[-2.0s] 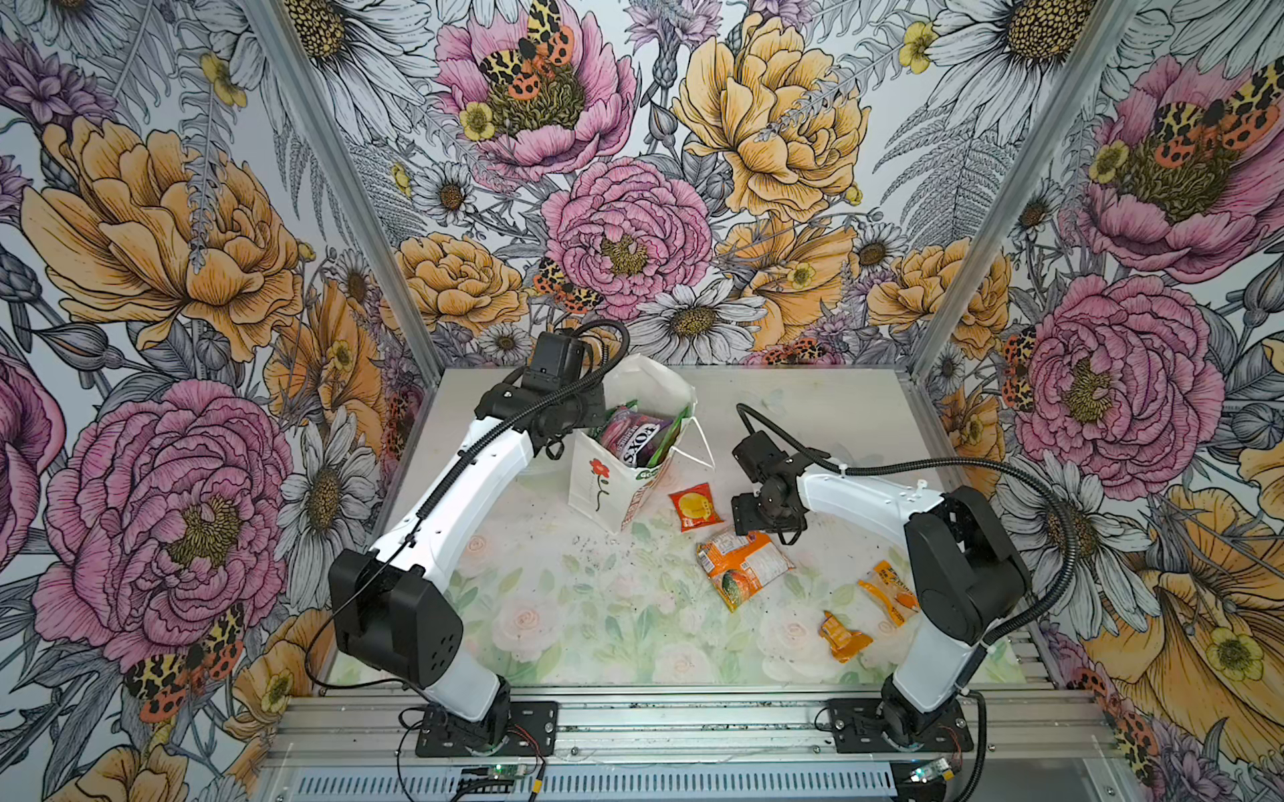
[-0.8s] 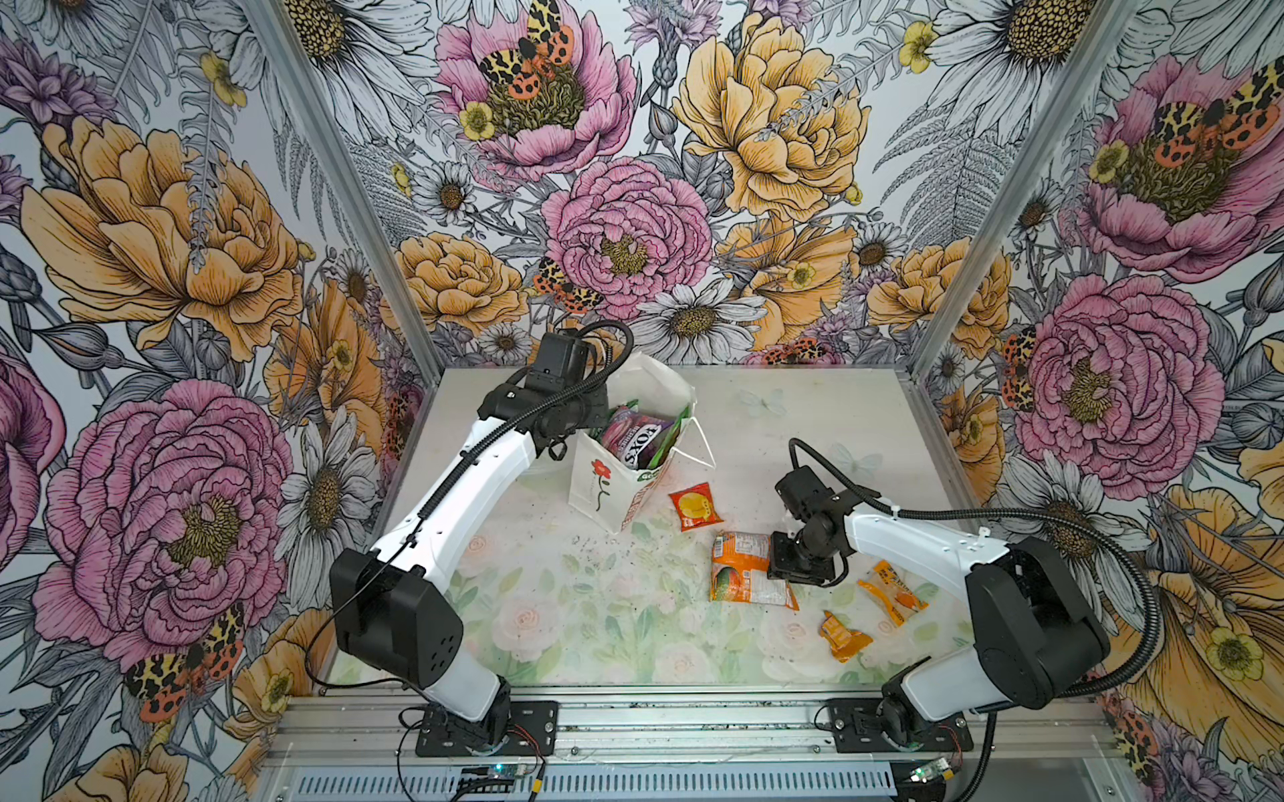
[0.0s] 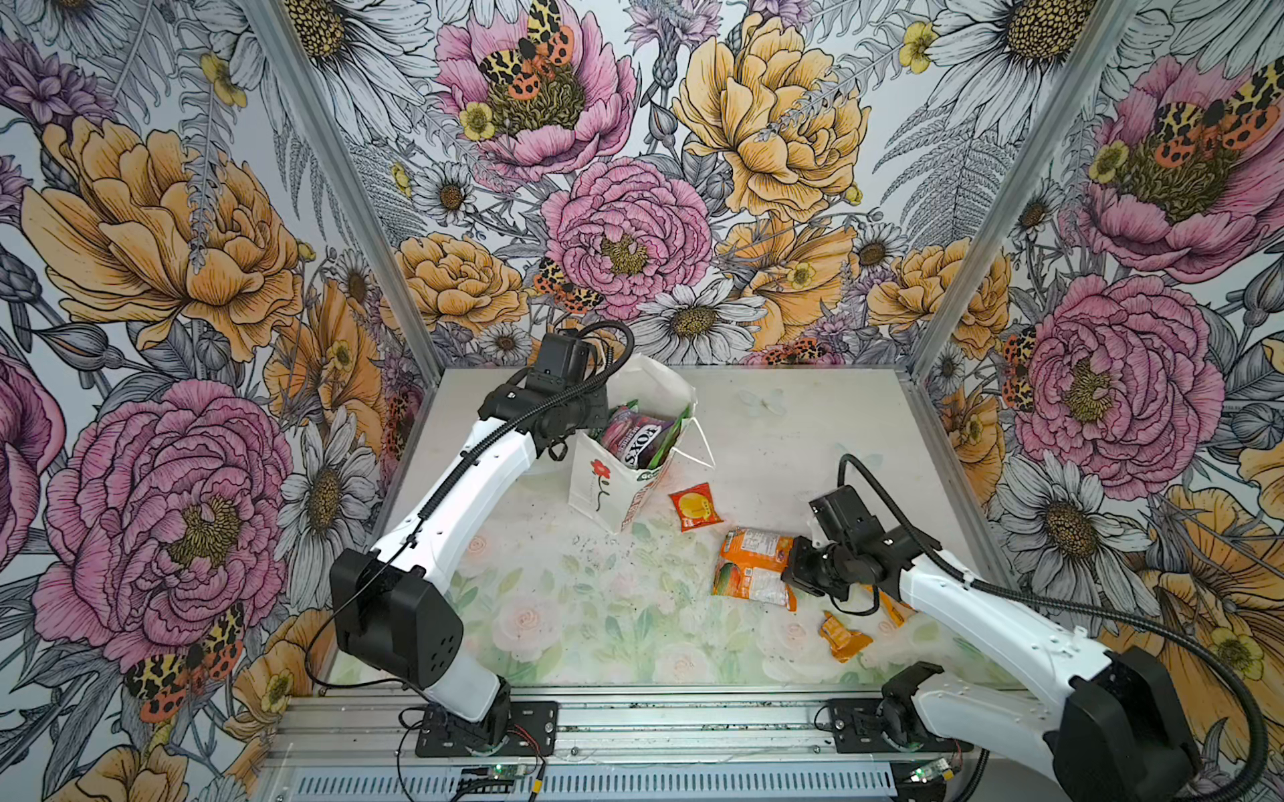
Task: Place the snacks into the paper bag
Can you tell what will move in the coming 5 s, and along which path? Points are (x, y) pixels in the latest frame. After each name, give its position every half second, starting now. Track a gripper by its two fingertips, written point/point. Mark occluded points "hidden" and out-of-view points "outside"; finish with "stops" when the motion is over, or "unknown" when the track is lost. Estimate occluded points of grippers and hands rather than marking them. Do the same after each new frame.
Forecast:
large orange and white snack packet: (756, 567) (789, 507) (755, 398) (702, 370) (662, 390) (640, 404) (632, 420) stops
robot's right gripper: (783, 576)/(784, 577) (791, 514)/(792, 515) (762, 386)/(763, 387) (691, 371)/(692, 372) (660, 390)/(660, 390) (628, 403)/(629, 403) (614, 410)/(615, 410) (603, 407)/(629, 419) (660, 387)/(704, 405) (774, 495)/(826, 513) (853, 557)/(910, 587)

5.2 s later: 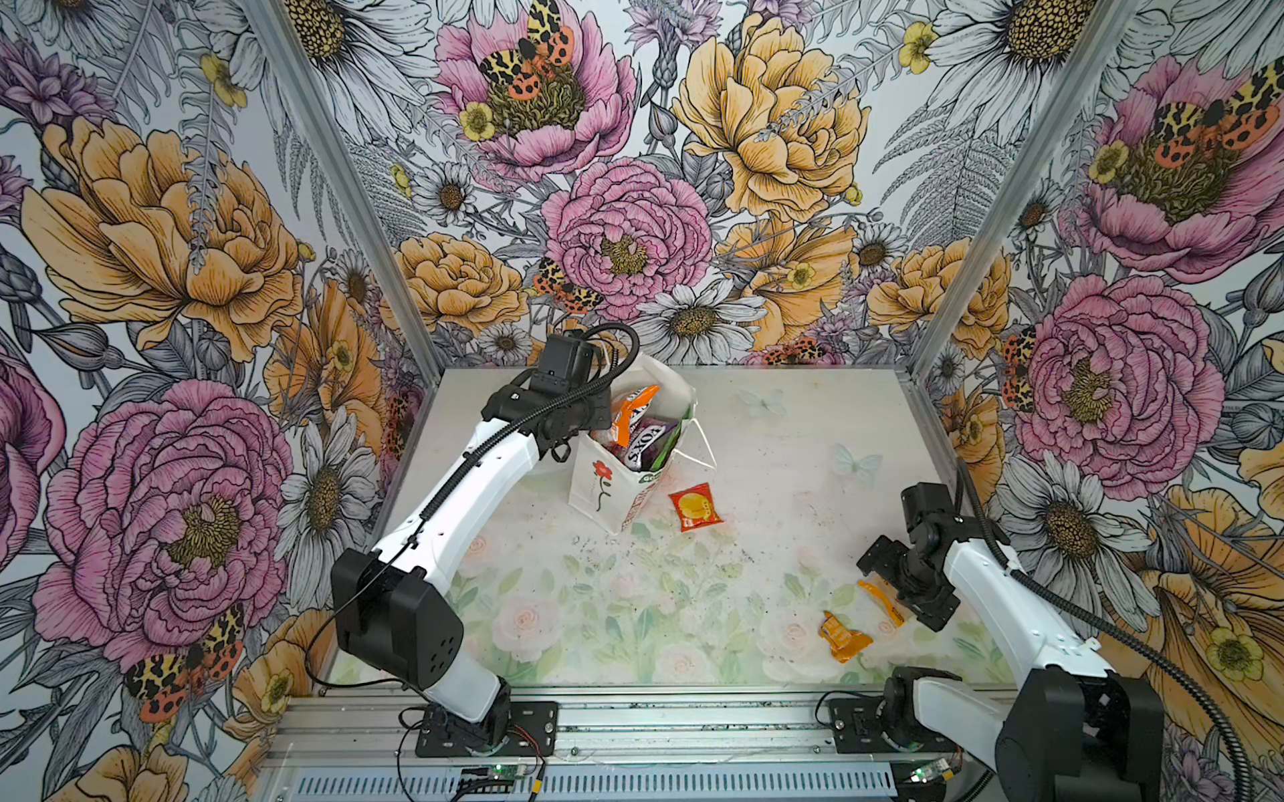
large orange and white snack packet: (634, 419) (634, 419) (634, 419) (634, 419) (634, 419) (634, 419) (634, 419) (640, 421) (642, 427) (644, 437) (646, 443)
narrow orange snack packet: (891, 591) hidden (881, 577) (881, 576) (871, 567) (861, 555) (853, 483) (746, 389) (646, 393) (638, 411) (638, 416)
robot's right gripper: (868, 574)/(917, 615) (832, 579)/(878, 614) (833, 544)/(879, 570) (901, 559)/(925, 587) (866, 563)/(876, 573) (862, 554)/(863, 555) (856, 481)/(857, 482) (748, 387)/(749, 388) (647, 380)/(648, 380) (642, 403)/(643, 403) (649, 413)/(650, 414)

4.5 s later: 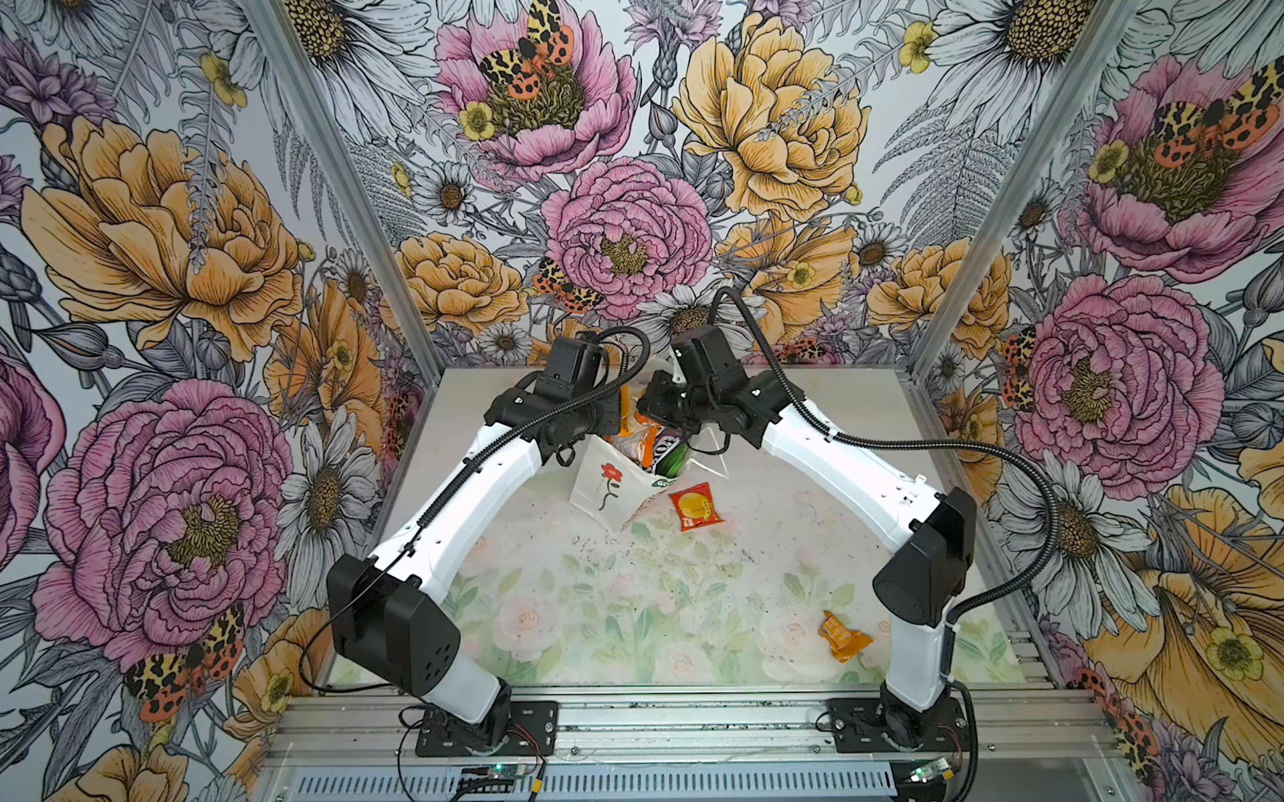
red and yellow snack packet: (694, 507) (694, 507) (694, 507) (694, 507) (694, 507) (694, 507) (694, 507) (694, 507) (696, 507) (701, 509) (744, 511)
robot's right gripper: (642, 403)/(643, 403) (649, 413)/(650, 414) (623, 406)/(647, 416) (637, 399)/(669, 413) (710, 396)/(741, 414) (776, 448)/(804, 469) (743, 479)/(768, 493) (711, 489)/(731, 498) (705, 505)/(719, 510) (711, 510)/(711, 510) (754, 512)/(755, 512)

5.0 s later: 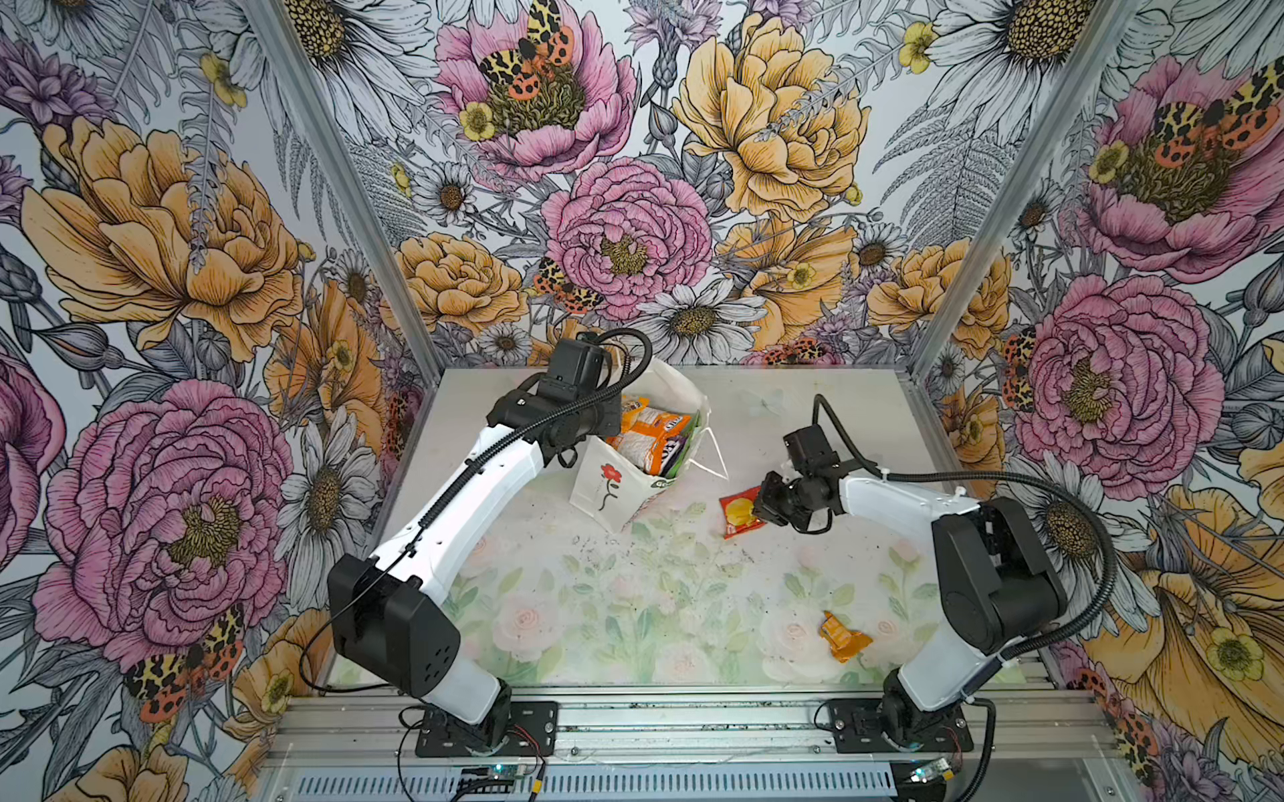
red and yellow snack packet: (744, 511) (777, 460) (775, 391) (716, 386) (681, 392) (663, 399) (647, 407) stops
robot's right gripper: (754, 512)/(755, 512) (799, 471)/(800, 472) (800, 390)/(800, 391) (724, 389)/(725, 390) (695, 396)/(696, 397) (677, 401)/(678, 402) (651, 411)/(652, 412) (641, 417)/(642, 417) (635, 415)/(645, 418) (678, 397)/(698, 403) (787, 489)/(815, 499)

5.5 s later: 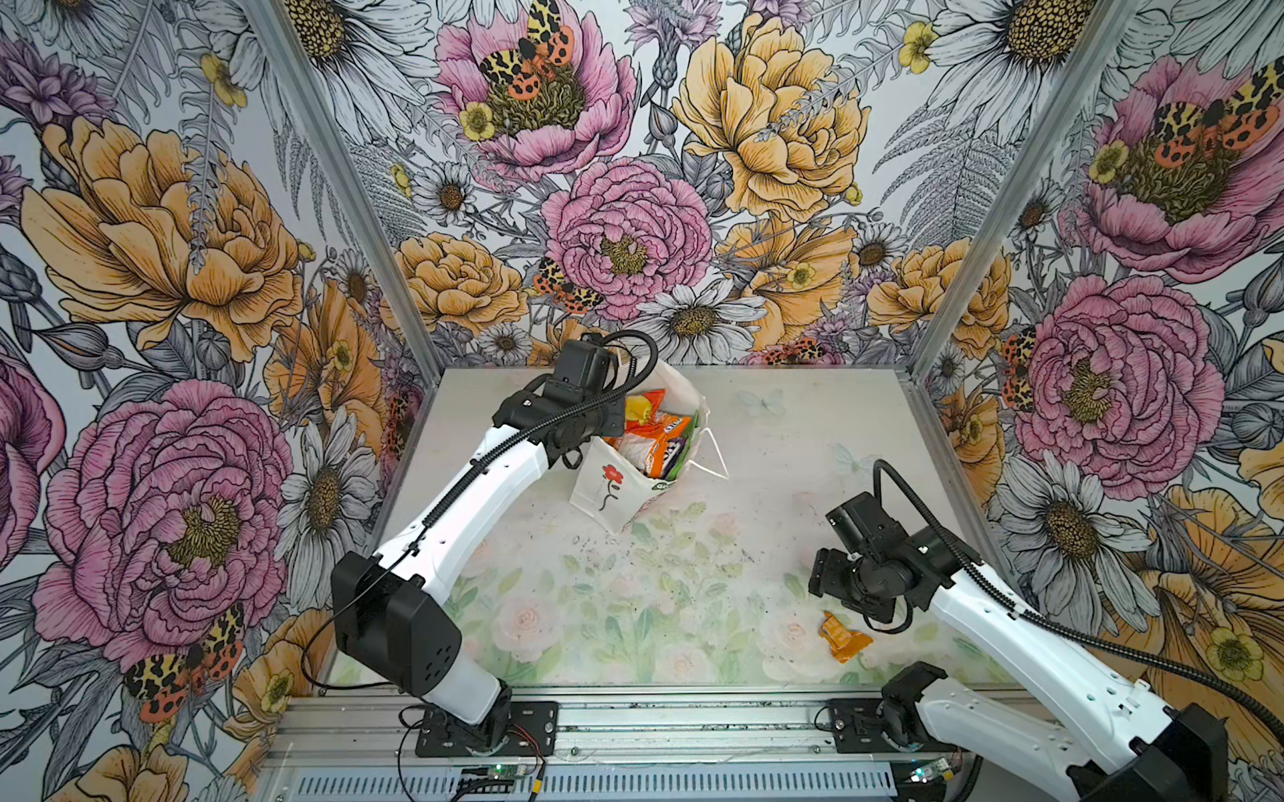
small orange snack packet: (845, 638) (845, 638) (827, 632) (818, 627) (809, 624) (805, 616) (790, 561) (735, 429) (682, 388) (658, 391) (646, 398)
robot's right gripper: (811, 584)/(855, 601) (814, 623)/(871, 649) (798, 620)/(846, 644) (787, 610)/(828, 626) (793, 619)/(819, 627) (787, 613)/(810, 620) (773, 567)/(795, 575) (726, 408)/(747, 416) (669, 385)/(689, 392) (644, 388)/(663, 395) (628, 398)/(652, 406)

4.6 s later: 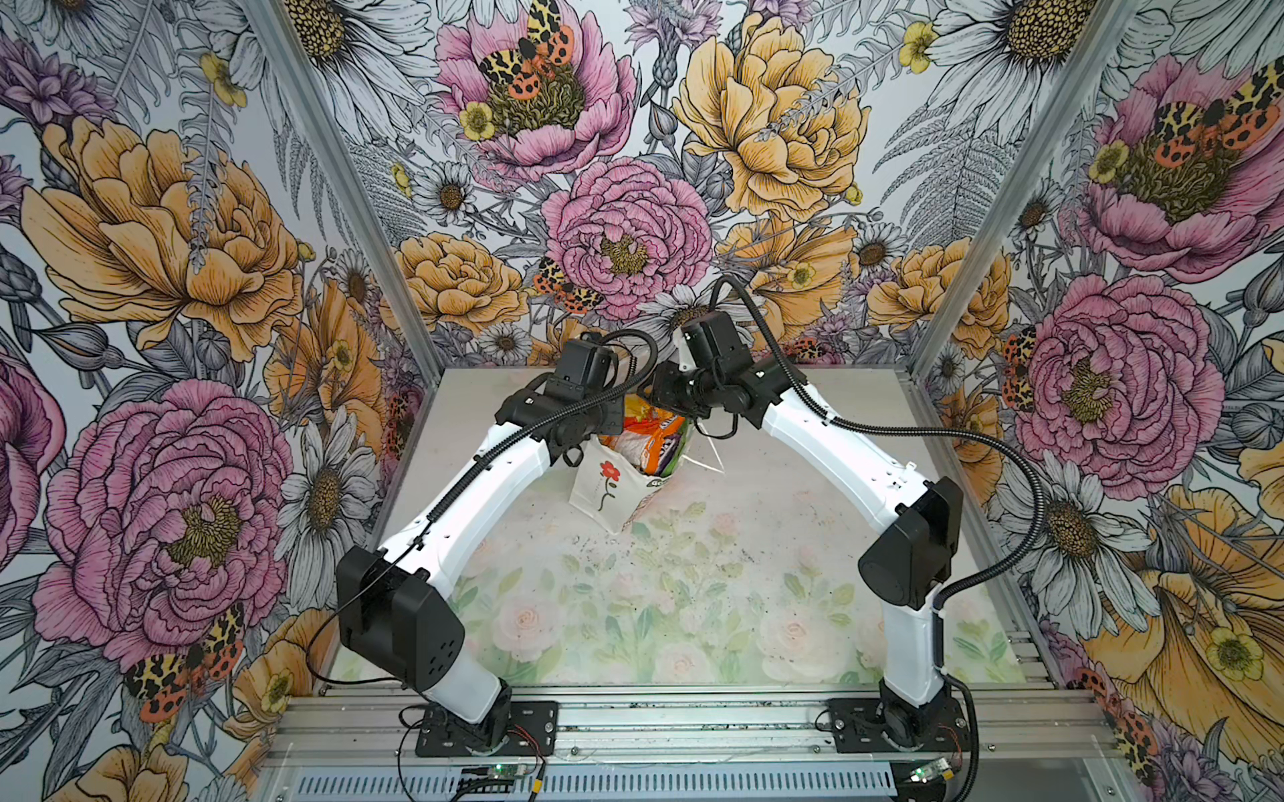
white paper bag with red flower: (634, 449) (634, 449) (632, 449) (632, 449) (632, 449) (634, 453) (651, 451) (659, 454) stops
small orange snack packet: (654, 393) (644, 399) (642, 401) (642, 401) (642, 401) (638, 395) (641, 400) (647, 407) (652, 418) (651, 421) (644, 428)
robot's left gripper: (605, 407)/(606, 407) (605, 407)/(606, 407) (603, 407)/(604, 407) (603, 407)/(604, 407) (603, 407)/(604, 407) (603, 410)/(604, 410) (616, 409)/(618, 409) (621, 430)/(622, 430) (627, 433)/(628, 433) (632, 427)/(633, 427) (601, 425)/(638, 413)
robot's right gripper: (640, 391)/(658, 398) (627, 398)/(656, 407) (630, 384)/(668, 395) (676, 379)/(716, 391) (673, 434)/(697, 438) (670, 435)/(671, 435) (693, 404)/(694, 404) (693, 431)/(693, 431) (697, 412)/(698, 412) (707, 397)/(707, 397) (695, 385)/(720, 392)

